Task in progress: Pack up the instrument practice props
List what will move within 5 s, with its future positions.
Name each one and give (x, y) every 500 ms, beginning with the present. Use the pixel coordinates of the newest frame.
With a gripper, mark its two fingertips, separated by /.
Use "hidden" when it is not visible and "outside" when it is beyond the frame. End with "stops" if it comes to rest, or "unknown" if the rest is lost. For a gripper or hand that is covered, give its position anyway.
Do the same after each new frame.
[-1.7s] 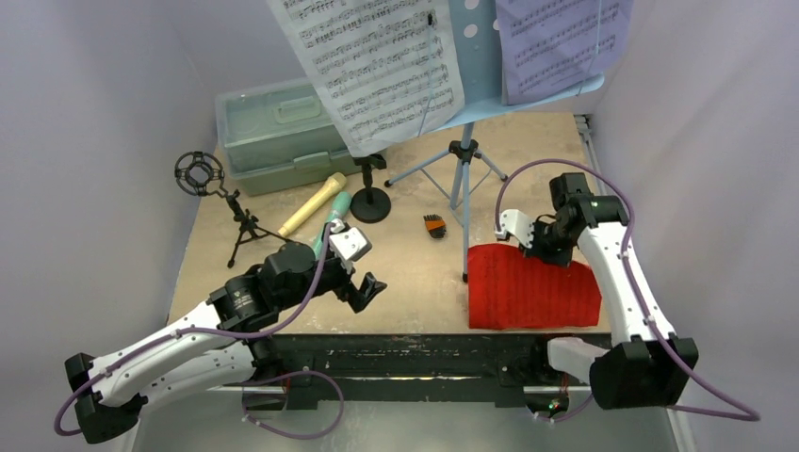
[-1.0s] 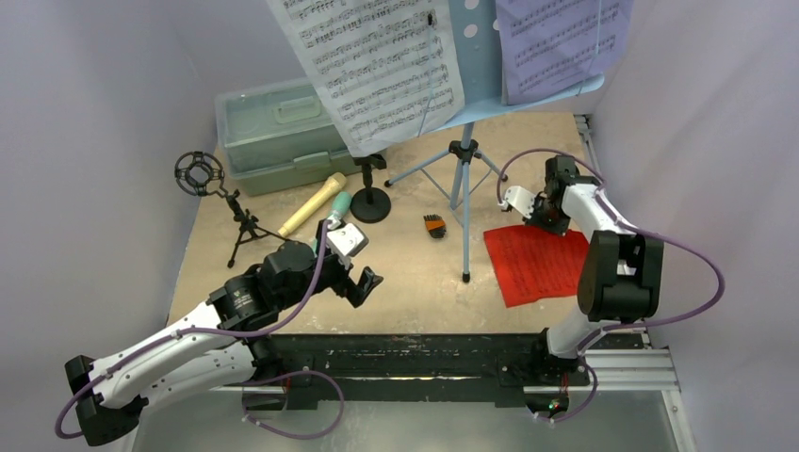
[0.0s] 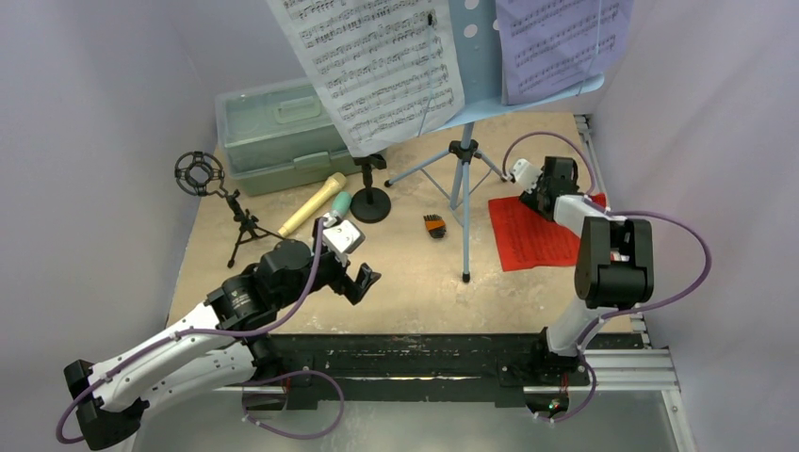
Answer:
robot's left gripper: (352, 242)/(380, 273) (346, 236)/(375, 265) (343, 236)/(373, 262) (344, 239)/(373, 264) (344, 222)/(372, 249) (347, 216)/(374, 244) (346, 213)/(373, 241) (349, 209)/(377, 236) (349, 198)/(379, 223) (334, 140)/(373, 153) (343, 121)/(373, 126)
robot's right gripper: (551, 208)/(566, 190) (526, 204)/(553, 182) (495, 234)/(517, 209) (489, 245)/(508, 216) (488, 247)/(507, 217) (488, 249)/(505, 219) stops

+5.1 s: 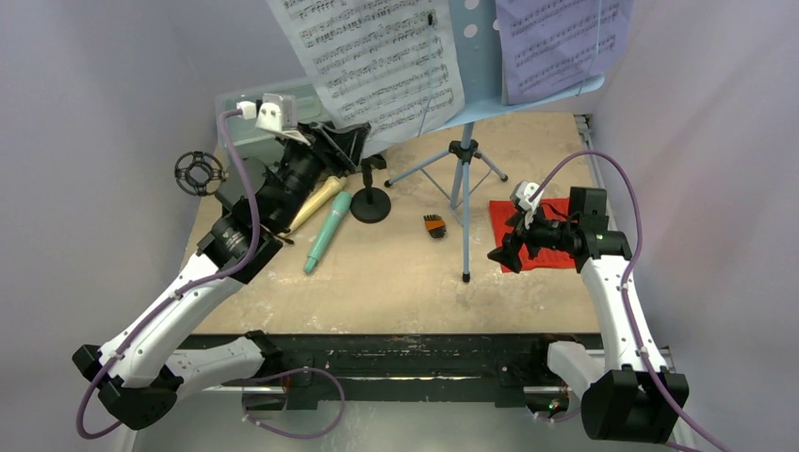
white sheet of music: (376, 62) (364, 71) (320, 101) (338, 196) (369, 266) (400, 291) (423, 310) (434, 314) (428, 307) (433, 302) (466, 290)
robot's left gripper: (349, 119)/(366, 122) (340, 118)/(341, 119) (286, 164)/(287, 165) (317, 245)/(317, 247) (357, 287)/(357, 288) (371, 300)/(371, 301) (401, 322)/(401, 323) (411, 312)/(411, 313) (404, 300)/(405, 301) (408, 291)/(408, 292) (393, 264)/(406, 299)
robot's right gripper: (488, 254)/(505, 224) (488, 254)/(505, 224) (488, 254)/(505, 224) (488, 256)/(504, 225) (489, 263)/(501, 230) (493, 266)/(502, 227) (497, 269)/(503, 227) (487, 280)/(485, 234) (475, 298)/(467, 265) (467, 282)/(467, 281) (495, 278)/(495, 277)

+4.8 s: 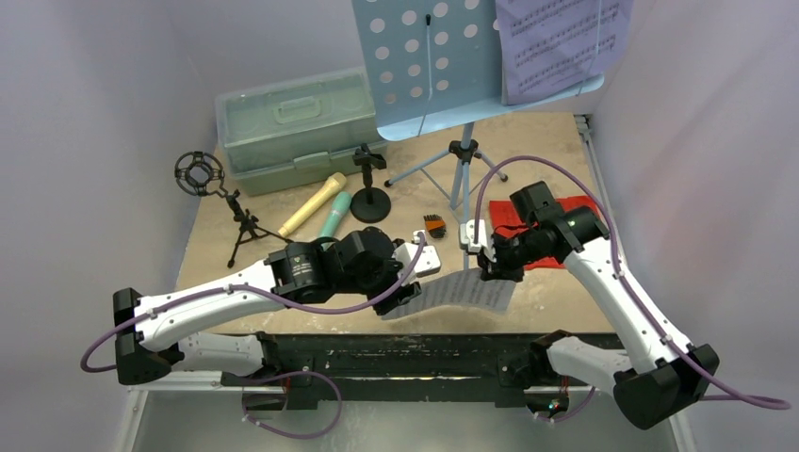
white sheet of music: (452, 292) (496, 287) (535, 277) (539, 237) (540, 216) (541, 214) (542, 218) stops
robot's left gripper: (401, 277)/(408, 300) (368, 245)/(391, 283) (360, 241)/(386, 276) (357, 238)/(384, 272) stops
robot's right gripper: (482, 278)/(482, 277) (531, 270)/(531, 270) (561, 252)/(561, 251) (568, 209)/(568, 209) (572, 195)/(572, 194) (567, 200)/(577, 192) (562, 198)/(593, 182) (540, 226)/(572, 204) (522, 253)/(549, 224) (515, 260)/(538, 227) (513, 258)/(535, 222)

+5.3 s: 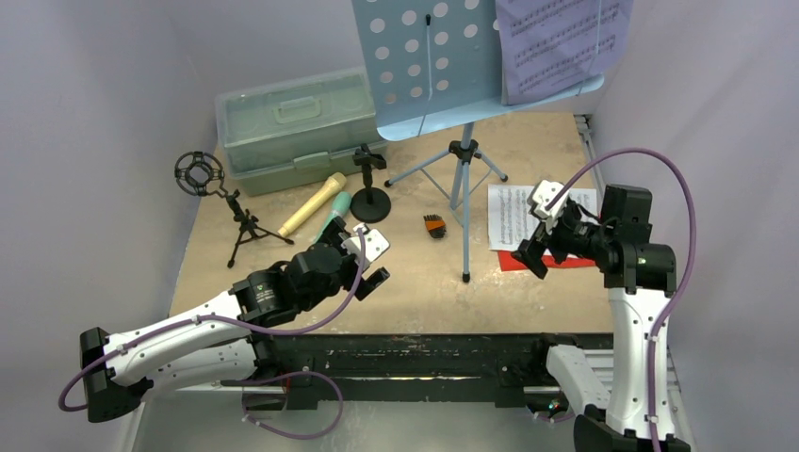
robot's right gripper: (512, 252)/(535, 215) (510, 252)/(532, 212) (509, 253)/(529, 210) (509, 247)/(530, 202) (509, 239)/(531, 192) (514, 220)/(538, 171) (525, 190)/(559, 143) (547, 145)/(597, 109) (562, 121)/(619, 93) (583, 106)/(647, 87) (594, 102)/(659, 87)

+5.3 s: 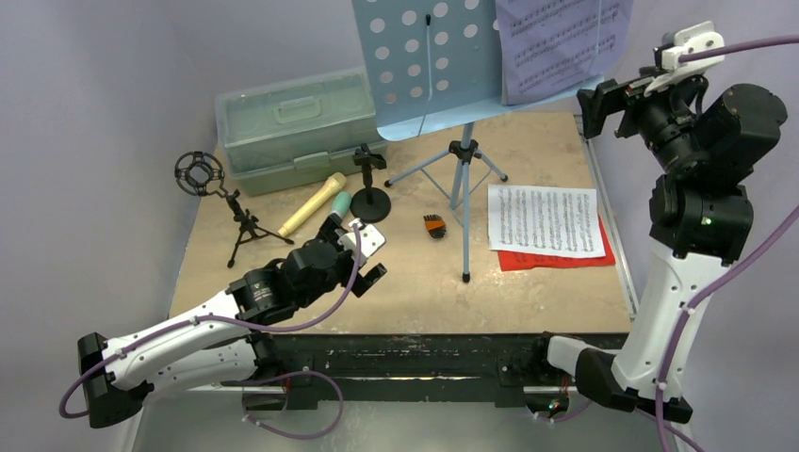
robot's left gripper: (348, 232)/(377, 264) (376, 217)/(404, 252) (425, 224)/(451, 257) (388, 223)/(421, 247) (357, 229)/(392, 249) (352, 233)/(387, 252) (350, 233)/(386, 252) stops
robot's right gripper: (583, 89)/(643, 68) (536, 139)/(575, 107) (517, 171)/(552, 142) (494, 158)/(532, 128) (505, 115)/(556, 84) (500, 90)/(546, 69) (510, 81)/(554, 64) (504, 84)/(546, 67) (505, 87)/(551, 67) (511, 89)/(556, 70) (514, 85)/(548, 70)

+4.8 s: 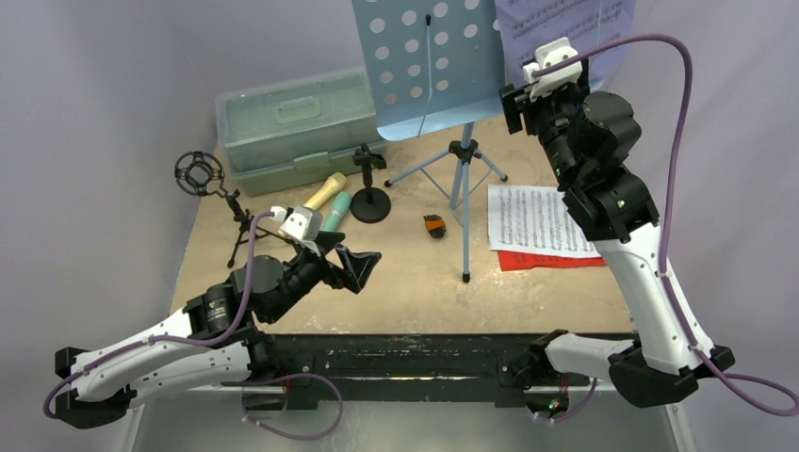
purple sheet of music: (564, 39) (555, 36) (526, 45) (509, 116) (478, 190) (497, 228) (523, 252) (548, 229) (540, 233) (549, 230) (561, 222)
robot's right gripper: (512, 87)/(554, 69) (525, 79)/(533, 76) (495, 104)/(495, 103) (476, 180)/(476, 179) (484, 246)/(484, 245) (534, 235)/(534, 235) (580, 221)/(581, 220) (621, 198)/(621, 197) (579, 262)/(580, 262) (575, 270)/(575, 269) (579, 259)/(580, 258)

